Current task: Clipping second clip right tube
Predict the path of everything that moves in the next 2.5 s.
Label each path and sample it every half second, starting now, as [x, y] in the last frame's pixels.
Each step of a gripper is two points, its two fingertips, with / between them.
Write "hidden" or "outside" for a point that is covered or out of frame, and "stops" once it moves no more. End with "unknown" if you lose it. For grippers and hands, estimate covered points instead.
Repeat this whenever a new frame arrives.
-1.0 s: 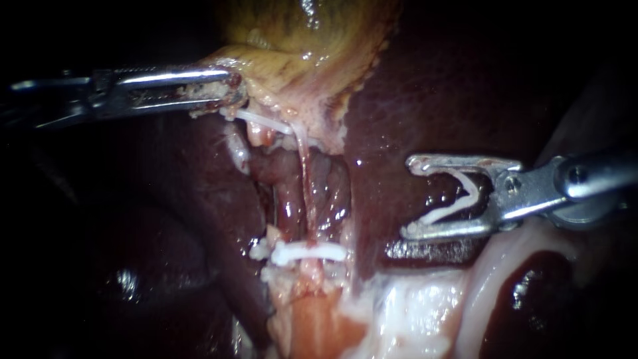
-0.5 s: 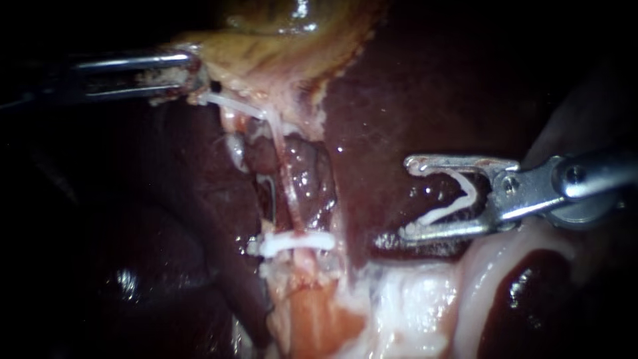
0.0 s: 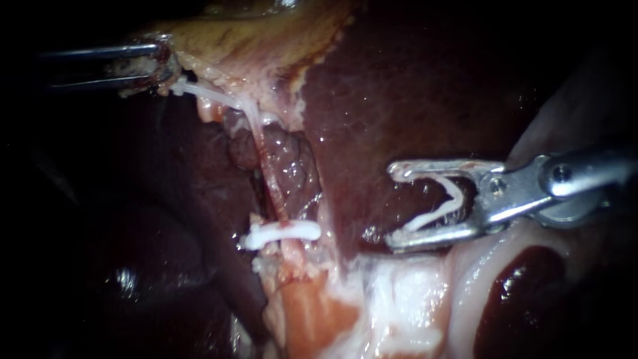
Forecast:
white surgical clip: [431, 204] [346, 209] [304, 214] [285, 221] [281, 228] [278, 235]
right gripper: [390, 170]/[388, 240] [309, 181]/[303, 245] [270, 190]/[260, 245] [249, 202]/[240, 247] [241, 217]/[236, 250] [233, 231]/[232, 253]

